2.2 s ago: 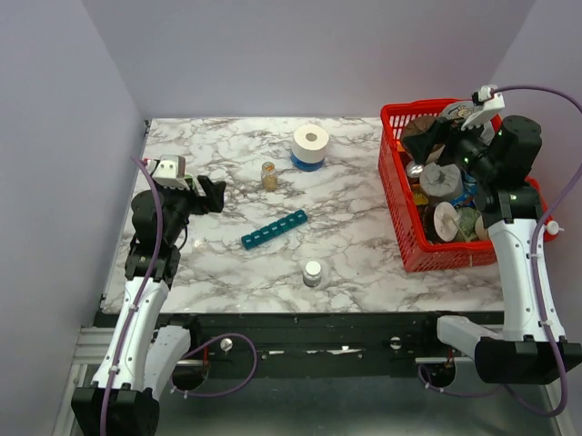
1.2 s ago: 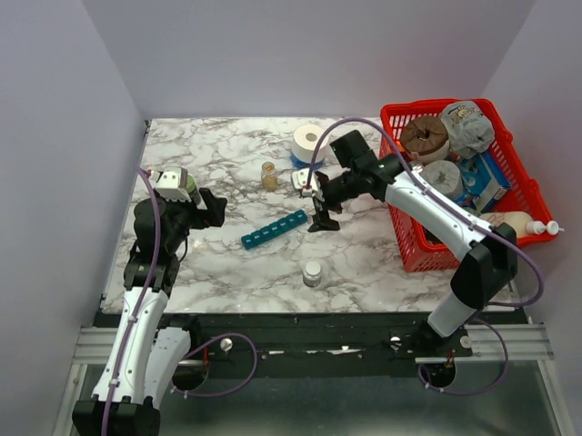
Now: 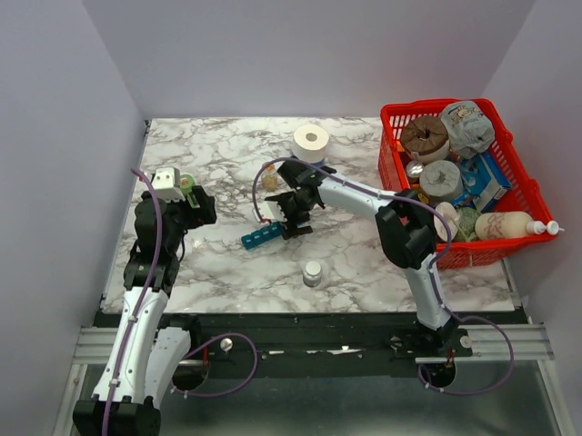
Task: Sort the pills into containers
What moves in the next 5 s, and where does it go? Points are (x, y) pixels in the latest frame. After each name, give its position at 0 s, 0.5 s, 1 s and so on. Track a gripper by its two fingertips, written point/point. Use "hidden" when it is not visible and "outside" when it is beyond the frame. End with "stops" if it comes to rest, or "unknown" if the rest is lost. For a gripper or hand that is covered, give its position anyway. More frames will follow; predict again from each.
robot's left gripper: (181, 200)/(212, 197) (183, 201)/(213, 198) (187, 202)/(217, 200) (189, 202)/(218, 200) (191, 202)/(220, 201) (212, 219)/(235, 212) (229, 247)/(245, 233) (240, 243)/(250, 232) (250, 234)/(252, 231) stops
robot's right gripper: (293, 237)/(282, 215) (298, 229)/(289, 205) (303, 228)/(294, 206) (299, 232)/(289, 211) (298, 231)/(290, 215) (295, 230)/(290, 218) (293, 226)/(288, 214) (293, 229)/(288, 217) (294, 230)/(290, 218) (290, 231)/(284, 210) (278, 222)/(275, 207)

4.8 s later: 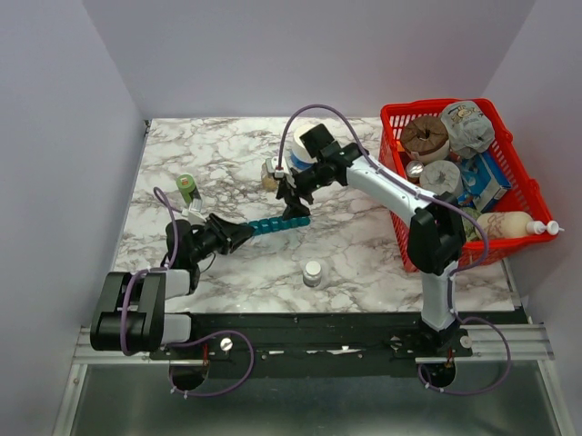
teal pill organizer: (276, 224) (274, 234) stops
robot's left gripper: (252, 230)/(253, 227) (251, 238)/(253, 234) (254, 246)/(255, 241) stops
robot's right gripper: (282, 220)/(277, 200) (278, 221)/(277, 214) (279, 233)/(280, 229) (278, 236)/(278, 234) (275, 238)/(275, 237) (277, 233)/(277, 232) (285, 234)/(285, 232) (288, 228)/(288, 227) (291, 226)/(291, 225) (295, 231)/(295, 229) (306, 223)/(306, 221)

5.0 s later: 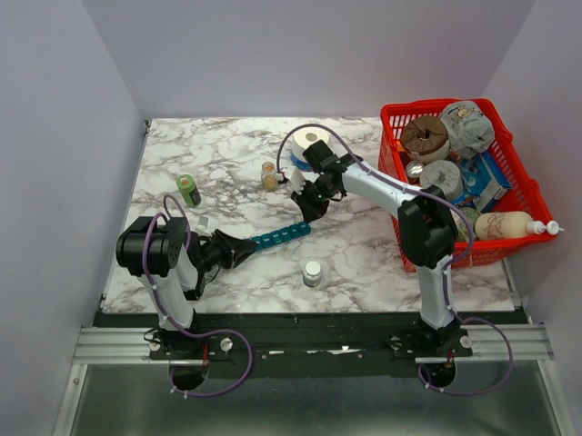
robot's right gripper: (305, 222)/(306, 221) (305, 226)/(306, 225) (284, 226)/(284, 224) (276, 241)/(276, 239) (273, 236)/(273, 223) (272, 253)/(263, 232) (269, 249)/(261, 228) (269, 251)/(262, 233) (267, 248)/(263, 236) (268, 248)/(264, 236) (266, 244)/(262, 228)

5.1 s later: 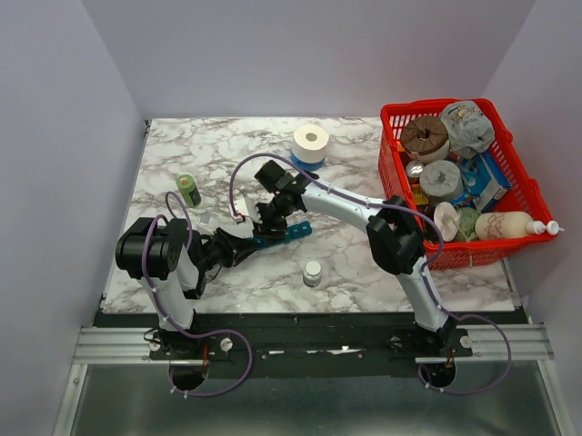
robot's left gripper: (254, 245)/(256, 242) (252, 241)/(254, 238) (252, 241)/(254, 237) (252, 241)/(254, 237) (252, 241)/(254, 237) (252, 241)/(254, 237) (252, 241)/(254, 237) (252, 242)/(254, 237) (237, 241)/(247, 228) (222, 247)/(239, 234) (211, 209)/(235, 204)
robot's right gripper: (266, 244)/(262, 228) (264, 235)/(263, 220) (259, 215)/(260, 200) (260, 218)/(262, 203) (256, 213)/(258, 196) (264, 228)/(264, 210) (259, 219)/(262, 204) (267, 219)/(270, 201) (274, 218)/(276, 198) (291, 237)/(286, 213) (315, 273)/(301, 246)

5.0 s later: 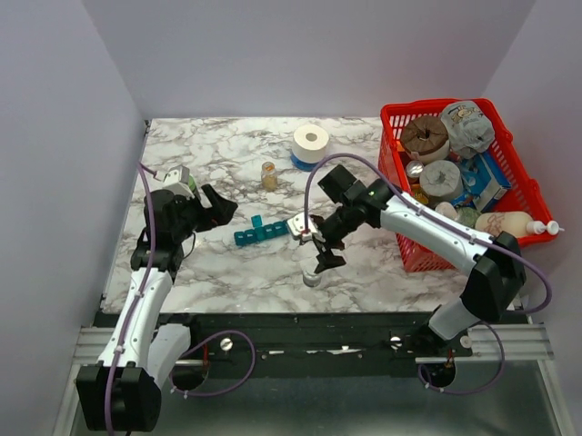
white pill bottle: (312, 273) (312, 273) (312, 273) (312, 273) (308, 244) (306, 237) (304, 233) (305, 250) (301, 244) stops
robot's left gripper: (212, 209)/(235, 203) (205, 209)/(231, 207) (202, 211)/(228, 206) (231, 213)/(253, 217) (292, 234)/(305, 264) (295, 222)/(313, 250) (300, 230)/(310, 246) (304, 247)/(309, 265) (298, 241)/(305, 258) (294, 235)/(303, 251) (298, 238)/(305, 256)
robot's right gripper: (315, 272)/(301, 245) (316, 281)/(306, 256) (314, 277)/(306, 256) (315, 271)/(312, 258) (315, 232)/(316, 221) (310, 235)/(310, 224) (307, 232)/(307, 222) (315, 252)/(308, 238) (313, 247)/(309, 222) (303, 239)/(306, 228) (309, 242)/(305, 230)

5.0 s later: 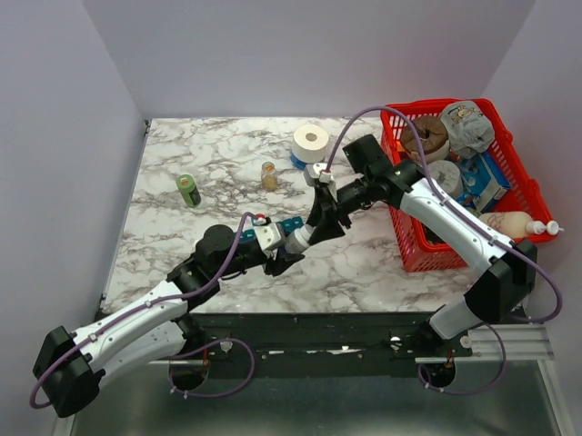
robot's right gripper: (309, 241)/(305, 230) (313, 255)/(302, 225) (304, 242)/(307, 225) (303, 233)/(304, 225) (308, 244)/(300, 229) (309, 252)/(302, 221) (303, 251)/(305, 232) (301, 241)/(301, 234) (306, 239)/(300, 227) stops

